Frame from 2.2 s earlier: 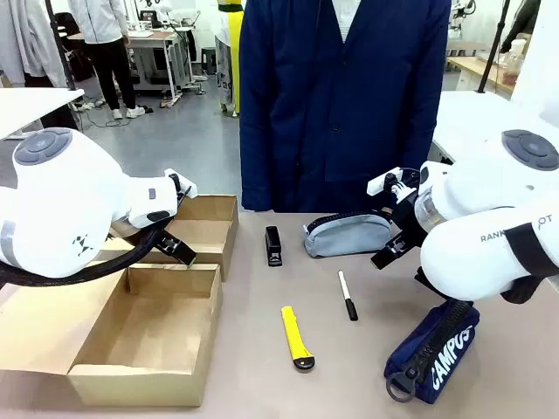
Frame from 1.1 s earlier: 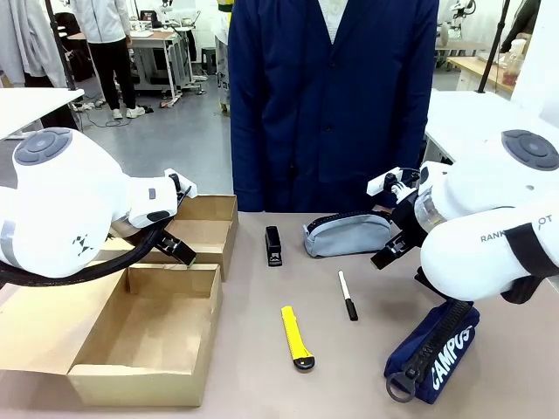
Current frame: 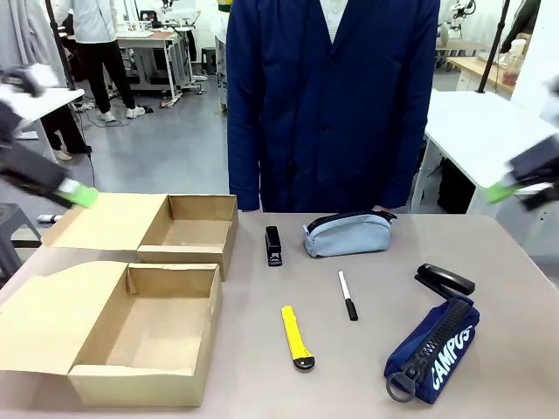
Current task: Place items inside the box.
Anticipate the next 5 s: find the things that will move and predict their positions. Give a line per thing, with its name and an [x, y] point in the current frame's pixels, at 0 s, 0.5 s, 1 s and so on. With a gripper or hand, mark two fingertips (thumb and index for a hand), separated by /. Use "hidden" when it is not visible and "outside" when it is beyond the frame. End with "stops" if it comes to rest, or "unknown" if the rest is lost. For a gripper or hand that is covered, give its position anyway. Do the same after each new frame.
navy CAMPUS pencil case: [433, 351] [433, 351] [433, 351] [433, 351] [433, 351] [424, 335] [378, 258] [330, 203] [268, 179] [183, 211] [189, 225]
hand on the left: outside outside outside outside outside [253, 212]/[247, 221] [269, 196]/[264, 207] [271, 172]/[268, 189] [248, 156]/[244, 174] [184, 192]/[163, 187] [189, 215]/[167, 217]
hand on the right: outside outside outside outside outside [398, 327]/[414, 358] [354, 245]/[342, 259] [324, 177]/[313, 190] [319, 143]/[325, 160] [368, 196]/[372, 204] [368, 209]/[375, 218]
robot's left gripper: [75, 201]/[62, 205] outside outside outside stops
robot's right gripper: [546, 209]/[513, 192] outside outside outside outside outside outside outside [541, 260]/[521, 259] [519, 259]/[500, 267] [469, 269]/[453, 289]

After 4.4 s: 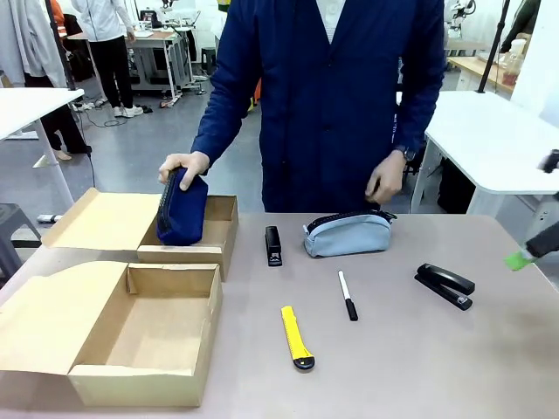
navy CAMPUS pencil case: [182, 208] [188, 222] [192, 230] stops
large black stapler: [445, 286] [445, 286] [445, 286] [445, 286] [446, 287] [457, 287] [488, 279] [501, 271] [452, 265] [343, 283] [266, 295]
hand on the left: [183, 188]/[162, 181] [188, 211]/[166, 211] [201, 214]/[178, 221] [226, 189]/[201, 201] [245, 168]/[220, 185] outside outside outside outside outside outside
hand on the right: [368, 194]/[371, 201] [368, 207]/[374, 216] [367, 215]/[374, 225] [363, 216]/[370, 225] [358, 216]/[365, 226] [351, 215]/[358, 225] [352, 212]/[359, 223] [355, 214]/[362, 223] [358, 216]/[364, 226] outside outside
robot's right gripper: [530, 260]/[511, 264] [477, 269]/[461, 287] [450, 265]/[432, 286] [437, 274]/[423, 287] [438, 278]/[427, 286] [444, 283]/[435, 288] [483, 268]/[467, 266] [498, 260]/[479, 255] [451, 259]/[433, 251] [339, 278]/[321, 270] [273, 293]/[254, 284]

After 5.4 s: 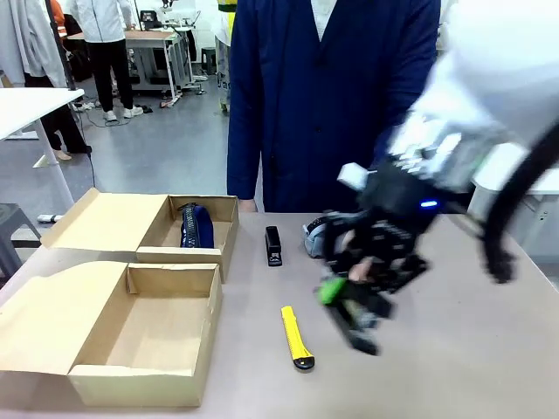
large black stapler: [354, 316] [503, 254] [509, 252] [479, 265] [397, 274] [307, 279] [275, 275] [208, 287] [178, 325] [172, 333] [172, 333]
white marker with black cap: hidden [343, 225] [299, 204] [245, 177] [190, 193] [169, 226] [170, 237] [170, 238] hidden hidden hidden
hand on the left: [256, 219]/[248, 228] [267, 208]/[259, 213] [250, 190]/[248, 195] [226, 170]/[230, 177] [186, 189]/[192, 199] [171, 226]/[167, 235] [186, 214]/[182, 225] [218, 179]/[212, 191] outside outside outside
hand on the right: [342, 277]/[353, 283] [341, 235]/[351, 241] [335, 211]/[342, 219] [327, 192]/[330, 201] outside outside outside outside [358, 216]/[365, 225] stops
robot's right gripper: [348, 310]/[325, 300] [493, 255]/[475, 235] outside/[556, 215] [499, 258]/[482, 241] [385, 274]/[368, 264] [293, 275]/[276, 265] [293, 273]/[276, 263] [206, 292]/[187, 284] [175, 299]/[154, 294] [200, 301]/[148, 289] [198, 299]/[148, 287]

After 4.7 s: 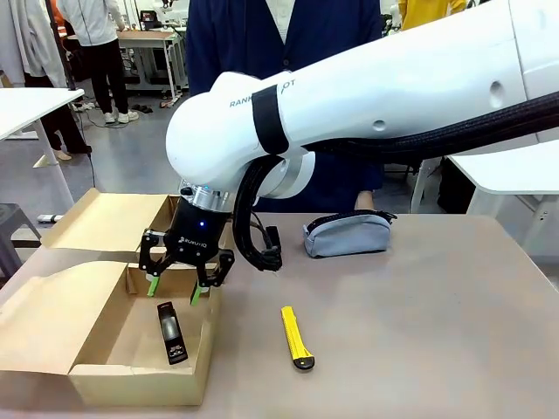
yellow utility knife: [297, 338] [297, 338] [297, 338] [297, 338] [297, 338] [298, 338] [285, 283] [239, 244] [175, 240] stops
hand on the left: outside outside outside [252, 215]/[245, 223] [281, 199]/[278, 213] [299, 281]/[298, 306] [294, 276]/[287, 300] [248, 228]/[233, 243] [182, 201]/[161, 209] [228, 209]/[214, 219] outside
hand on the right: [355, 213]/[362, 223] [357, 214]/[364, 223] outside [368, 216]/[375, 226] [373, 218]/[379, 227] [376, 213]/[383, 223] [377, 214]/[383, 224] outside outside [355, 218]/[362, 228] [355, 218]/[362, 227]
robot's right gripper: [190, 303]/[154, 294] [202, 296]/[150, 282] [271, 277]/[220, 260] [427, 253]/[395, 206] [531, 254]/[536, 200] [524, 252]/[528, 198] [527, 251]/[531, 198] [527, 252]/[531, 198] [442, 262]/[425, 233] [403, 263]/[378, 255] [407, 220]/[398, 239]

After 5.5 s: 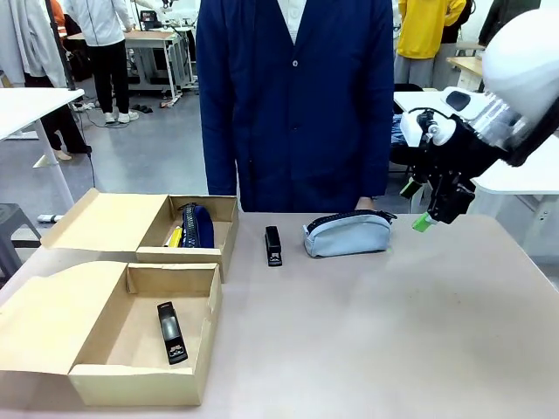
small black stapler: [273, 246] [273, 246] [273, 246] [274, 246] [256, 228] [225, 214] [221, 234] stops
hand on the left: outside outside [291, 206]/[288, 216] [289, 251]/[283, 259] [264, 226]/[259, 240] [228, 209]/[220, 220] [224, 221]/[217, 230] [218, 205]/[205, 213] [224, 202]/[212, 211] [233, 203]/[224, 212] outside
hand on the right: [355, 216]/[362, 226] [363, 218]/[370, 228] [370, 219]/[376, 229] [372, 220]/[378, 230] [373, 221]/[379, 230] outside outside outside outside outside outside
robot's right gripper: [404, 199]/[415, 228] [402, 201]/[409, 228] [387, 192]/[396, 211] [441, 199]/[448, 213] [436, 203]/[438, 216] [391, 193]/[395, 209] [361, 207]/[370, 225] [353, 216]/[363, 233] [354, 224]/[358, 231] stops

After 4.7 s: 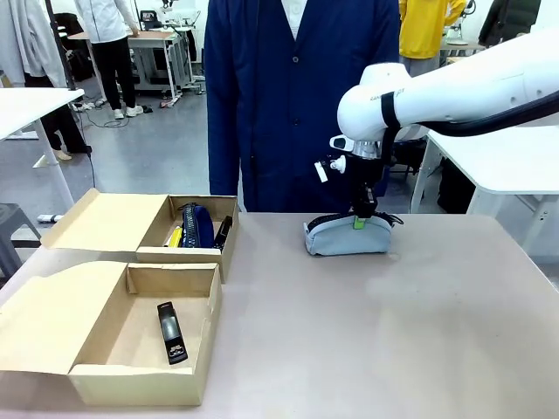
light blue pencil case: [349, 234] [355, 227] [405, 240] [379, 253] [353, 265] [333, 270] [373, 287] [450, 318] [378, 306] [414, 293] [455, 307]
cardboard box with hinged lid: [150, 231] [150, 231] [150, 231] [150, 231] [150, 231] [150, 226] [163, 224] [184, 226] [189, 233] stops
hand on the left: outside outside outside outside [150, 181]/[161, 192] [144, 164]/[148, 184] [168, 160]/[162, 177] [215, 170]/[199, 174] [235, 191]/[224, 197] [232, 184]/[227, 192] outside
hand on the right: outside outside outside outside [137, 194]/[121, 219] [116, 194]/[102, 231] [133, 197]/[129, 235] [186, 200]/[195, 230] [211, 229]/[220, 240] [245, 217]/[254, 225] [341, 200]/[348, 200]
robot's right gripper: [356, 227]/[357, 229] [366, 218]/[366, 220] [419, 236]/[417, 238] [429, 252]/[427, 253] [376, 254]/[373, 253] [305, 270]/[298, 269] [425, 264]/[418, 261] [470, 311]/[462, 308] [377, 295]/[370, 294] [403, 275]/[396, 274] [456, 297]/[448, 295]

